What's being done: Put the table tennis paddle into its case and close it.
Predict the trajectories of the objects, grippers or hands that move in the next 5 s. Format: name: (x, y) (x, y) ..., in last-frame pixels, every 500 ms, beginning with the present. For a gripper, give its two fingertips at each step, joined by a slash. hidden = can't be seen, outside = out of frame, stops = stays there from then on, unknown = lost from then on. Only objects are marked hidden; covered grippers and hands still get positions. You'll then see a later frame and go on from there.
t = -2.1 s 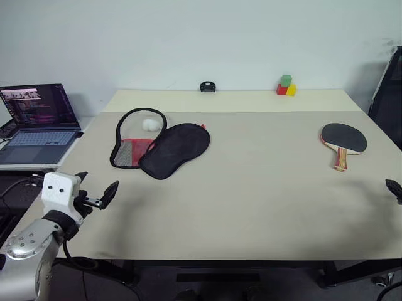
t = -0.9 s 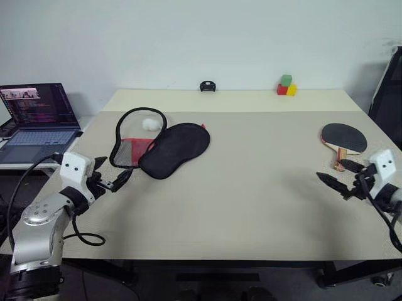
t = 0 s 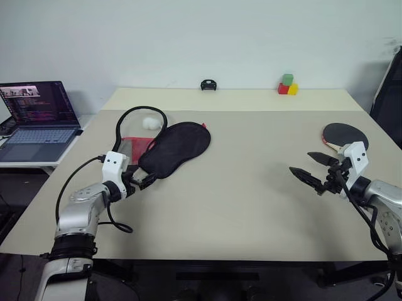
black and red paddle case: (159, 142) (159, 142) (167, 140) (173, 137) (183, 140) (204, 149) (212, 150) (199, 147) (202, 147) (203, 146) (199, 146)
table tennis paddle: (345, 143) (345, 143) (354, 147) (355, 147) (355, 147) (355, 147) (355, 147) (339, 142) (345, 143) (347, 143) (343, 140)
white plush zipper charm: (152, 123) (152, 123) (160, 121) (161, 121) (161, 122) (175, 128) (180, 130) (168, 131) (172, 129) (173, 128) (169, 128)
left gripper: (141, 165)/(157, 175) (144, 167)/(160, 171) (161, 161)/(169, 159) (168, 159)/(173, 158) (177, 164)/(182, 163) (212, 169)/(217, 170) (224, 168)/(231, 170) (199, 179)/(210, 184) (172, 162)/(187, 169) (153, 142)/(169, 150) (148, 138)/(163, 147)
right gripper: (289, 167)/(307, 153) (278, 165)/(293, 144) (275, 165)/(290, 143) (275, 165)/(290, 144) (274, 164)/(290, 143) (278, 166)/(294, 145) (280, 167)/(297, 147) (281, 165)/(298, 146) (257, 155)/(274, 142) (232, 150)/(248, 141) (226, 152)/(238, 138)

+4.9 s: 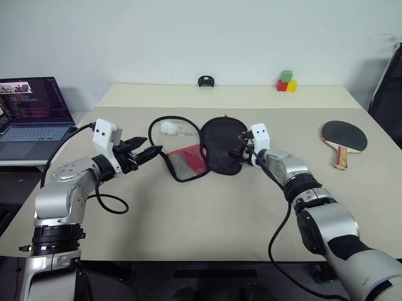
black and red paddle case: (199, 146) (199, 146) (198, 146) (193, 147) (199, 147) (208, 146) (216, 145) (229, 148) (242, 150) (249, 153) (249, 153)
table tennis paddle: (343, 140) (343, 140) (340, 140) (334, 138) (335, 138) (336, 139) (338, 139) (339, 139) (341, 140) stops
white plush zipper charm: (169, 128) (169, 128) (168, 128) (162, 130) (168, 130) (176, 129) (184, 129) (195, 130) (205, 132) (212, 133) (212, 133)
left gripper: (148, 138)/(163, 147) (148, 138)/(164, 147) (149, 138)/(164, 147) (151, 138)/(166, 146) (160, 139)/(175, 148) (170, 140)/(184, 151) (182, 141)/(195, 152) (191, 140)/(204, 151) (198, 140)/(210, 152) (201, 140)/(213, 152) (201, 139)/(213, 152)
right gripper: (227, 151)/(239, 137) (224, 154)/(235, 140) (228, 150)/(235, 140) (222, 155)/(230, 143) (229, 154)/(236, 146) (238, 153)/(243, 148) (248, 151)/(251, 149) (262, 152)/(264, 151) (275, 154)/(278, 152) (289, 155)/(296, 148) (307, 145)/(320, 131)

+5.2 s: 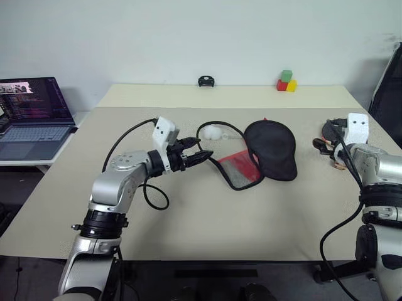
table tennis paddle: (343, 140) (343, 140) (341, 140) (339, 163) (339, 173) (338, 177) (337, 181) (335, 164) (342, 130) (299, 134) (275, 141)
left gripper: (201, 139)/(214, 152) (206, 136)/(219, 147) (208, 135)/(221, 148) (215, 141)/(227, 155) (221, 146)/(233, 160) (225, 155)/(232, 173) (228, 164)/(230, 187) (224, 165)/(226, 189) (215, 168)/(217, 191) (202, 145)/(209, 165) (195, 133)/(204, 151)
right gripper: (313, 141)/(329, 125) (322, 155)/(340, 147) (330, 160)/(343, 157) (337, 193)/(350, 189) (338, 211)/(353, 205) (334, 207)/(351, 200) (329, 198)/(347, 188) (336, 183)/(349, 180) (341, 150)/(354, 147) (301, 152)/(312, 149) (278, 156)/(289, 153)

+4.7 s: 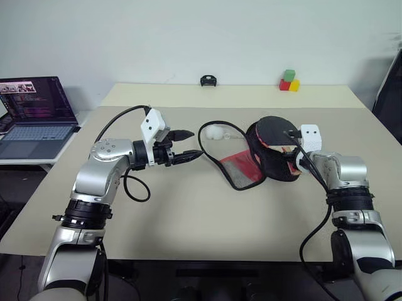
black and red paddle case: (251, 154) (249, 152) (249, 152) (251, 154) (251, 154) (251, 154) (258, 149) (275, 149) (275, 150) (272, 149) (270, 149)
table tennis paddle: (280, 140) (272, 141) (271, 144) (274, 144) (274, 144) (274, 144) (275, 145) (277, 145) (276, 145) (274, 144) (271, 144)
left gripper: (195, 134)/(203, 152) (195, 133)/(205, 151) (196, 133)/(205, 151) (189, 134)/(201, 150) (192, 144)/(204, 156) (194, 152)/(207, 161) (219, 143)/(231, 152) (264, 125)/(279, 137) (246, 122)/(261, 134) (215, 121)/(229, 135) (201, 122)/(216, 135)
right gripper: (282, 156)/(293, 153) (275, 156)/(286, 153) (273, 157)/(284, 154) (265, 150)/(277, 135) (270, 154)/(283, 140) (277, 157)/(289, 144) (283, 156)/(296, 142) (292, 155)/(308, 142) (291, 153)/(309, 144) (287, 152)/(306, 149) (279, 154)/(297, 152)

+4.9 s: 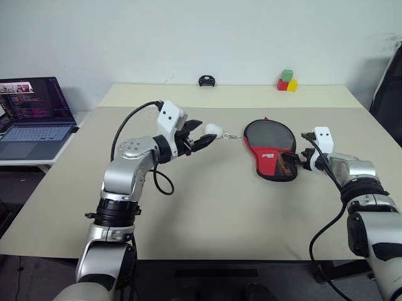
black and red paddle case: (271, 149) (266, 149) (263, 148) (243, 166) (229, 190) (229, 203) (230, 208) (231, 209) stops
table tennis paddle: (272, 144) (267, 144) (264, 144) (243, 159) (230, 182) (230, 195) (231, 200) (232, 200) stops
white plush zipper charm: (214, 131) (210, 132) (207, 132) (208, 133) (203, 147) (201, 157) (201, 159) (202, 159) stops
left gripper: (202, 122)/(217, 135) (199, 122)/(214, 135) (182, 149)/(193, 165) (181, 174)/(188, 192) (183, 192)/(186, 212) (186, 199)/(188, 220) (187, 201)/(188, 222) (184, 200)/(187, 221) (176, 190)/(183, 208) (166, 174)/(178, 188) (170, 156)/(187, 166)
right gripper: (281, 154)/(300, 152) (275, 154)/(290, 154) (273, 156)/(276, 157) (251, 175)/(254, 177) (237, 199)/(240, 202) (239, 213)/(242, 216) (240, 218)/(243, 222) (250, 209)/(261, 206) (248, 203)/(263, 192) (231, 203)/(244, 187) (220, 203)/(232, 184)

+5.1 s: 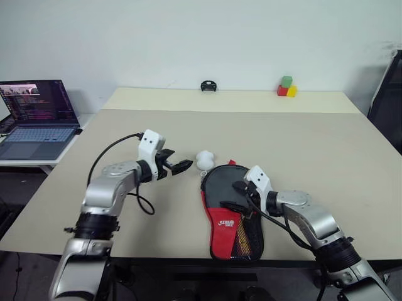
white plush zipper charm: (205, 160) (206, 159) (208, 158) (211, 158) (210, 156) (222, 149) (231, 142) hidden hidden (239, 157) (242, 160)
left gripper: (175, 151)/(193, 162) (193, 154)/(208, 164) (203, 156)/(216, 165) (208, 157)/(216, 163) (208, 156)/(213, 161) (219, 150)/(224, 154) (230, 145)/(234, 149) (235, 150)/(240, 155) (240, 155)/(245, 161) (221, 145)/(237, 158) (206, 137)/(219, 155)
right gripper: (219, 203)/(232, 184) (215, 203)/(228, 186) (214, 204)/(227, 186) (215, 202)/(229, 184) (220, 199)/(235, 181) (223, 200)/(238, 183) (224, 205)/(241, 188) (221, 206)/(238, 189) (218, 207)/(235, 190) (217, 209)/(234, 191) (221, 210)/(237, 193)

